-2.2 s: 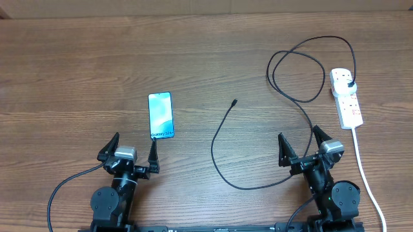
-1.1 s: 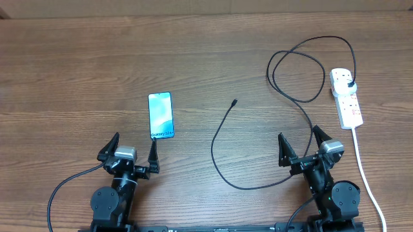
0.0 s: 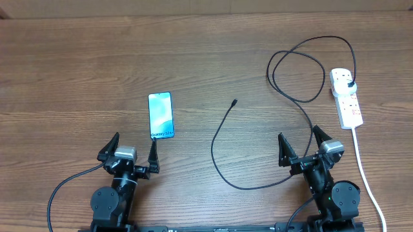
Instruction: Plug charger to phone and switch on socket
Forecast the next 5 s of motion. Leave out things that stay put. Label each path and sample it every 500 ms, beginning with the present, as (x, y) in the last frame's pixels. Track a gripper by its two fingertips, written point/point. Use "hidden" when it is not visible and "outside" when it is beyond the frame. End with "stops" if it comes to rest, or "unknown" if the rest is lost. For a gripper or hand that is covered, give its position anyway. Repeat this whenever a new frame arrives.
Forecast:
robot's left gripper: (119, 134)/(154, 138) (119, 134)/(154, 138) (119, 134)/(154, 138) (120, 134)/(155, 139) (120, 134)/(155, 139) (118, 135)/(153, 138) (115, 135)/(150, 137) (121, 135)/(155, 139) (126, 109)/(160, 116) (133, 88)/(166, 94) (137, 87)/(169, 89)

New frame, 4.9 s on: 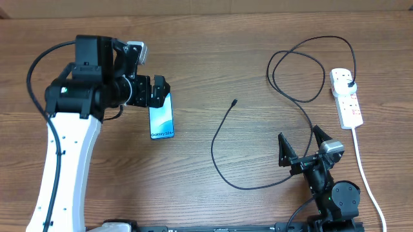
robot's left gripper: (136, 86)/(168, 89) (139, 94)/(170, 92) (140, 103)/(171, 98) (145, 113)/(174, 108) (147, 119)/(175, 115) stops

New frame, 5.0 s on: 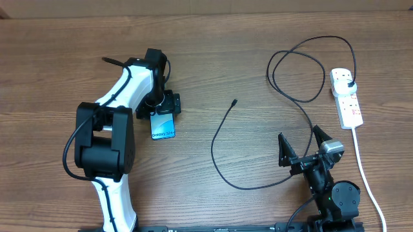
blue-screen Galaxy phone: (162, 115) (162, 115) (163, 115) (164, 115) (162, 117) (166, 102) (173, 98) (182, 101) (185, 101) (188, 103) (193, 103)
robot's left gripper: (150, 119)/(176, 115) (149, 119)/(176, 116) (151, 118)/(176, 115) (153, 116)/(174, 114) (151, 118)/(173, 116) (151, 95)/(174, 92) (172, 96)/(194, 89) (175, 99)/(196, 92) (176, 102)/(195, 90) (180, 107)/(198, 92) (184, 111)/(200, 94)

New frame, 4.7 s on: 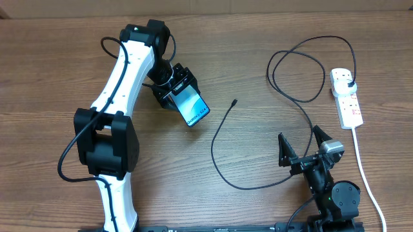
blue-screen Galaxy phone: (189, 104) (196, 103) (198, 97) (200, 91) (200, 89) (199, 88) (201, 85) (203, 83) (201, 85) (196, 96) (191, 108)
robot's left gripper: (180, 108)/(198, 93) (189, 111)/(205, 92) (204, 108)/(216, 85) (202, 102)/(211, 79) (195, 99)/(202, 74) (195, 99)/(202, 75) (197, 98)/(204, 73) (200, 94)/(205, 69) (198, 96)/(204, 71) (192, 105)/(202, 81) (179, 118)/(193, 100)

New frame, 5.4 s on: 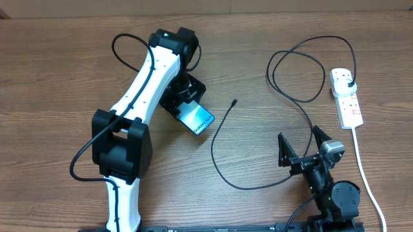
blue-screen Galaxy phone: (192, 114) (192, 111) (195, 109) (205, 105) (211, 104) (212, 103) (213, 103) (213, 103) (213, 103) (221, 102) (251, 88)
robot's left gripper: (178, 119)/(195, 103) (179, 115)/(195, 99) (182, 113)/(198, 98) (195, 111)/(209, 93) (203, 112)/(215, 93) (208, 112)/(219, 92) (209, 112)/(220, 92) (210, 112)/(222, 92) (210, 113)/(222, 91) (210, 114)/(225, 87) (211, 93)/(230, 67)
robot's right gripper: (282, 135)/(314, 127) (276, 138)/(300, 132) (274, 123)/(298, 123) (261, 106)/(283, 114) (238, 100)/(251, 109) (218, 103)/(226, 109) (219, 102)/(224, 106) (218, 104)/(222, 106) (219, 104)/(220, 105) (223, 105)/(223, 105) (260, 89)/(260, 89)

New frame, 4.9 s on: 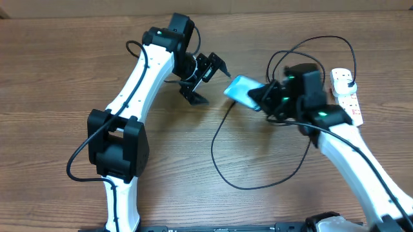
blue-screen Galaxy phone: (248, 93) (263, 69) (263, 49) (247, 51) (241, 51) (241, 50) (241, 50) (236, 49) (220, 49) (213, 68) (205, 90)
robot's left gripper: (209, 98)/(229, 73) (230, 61)/(243, 39) (236, 52)/(245, 30) (238, 48)/(244, 32) (238, 46)/(243, 33) (240, 42)/(242, 37) (241, 40)/(241, 39) (236, 38)/(237, 38) (219, 34)/(219, 34) (217, 55)/(217, 55) (212, 78)/(212, 78)
robot's right gripper: (254, 93)/(254, 93) (268, 72)/(268, 72) (260, 54)/(260, 54) (250, 53)/(250, 53) (242, 54)/(242, 54) (242, 54)/(242, 54) (242, 54)/(242, 54) (245, 46)/(241, 60) (250, 67)/(252, 82) (251, 92)/(262, 104) (244, 110)/(258, 116)

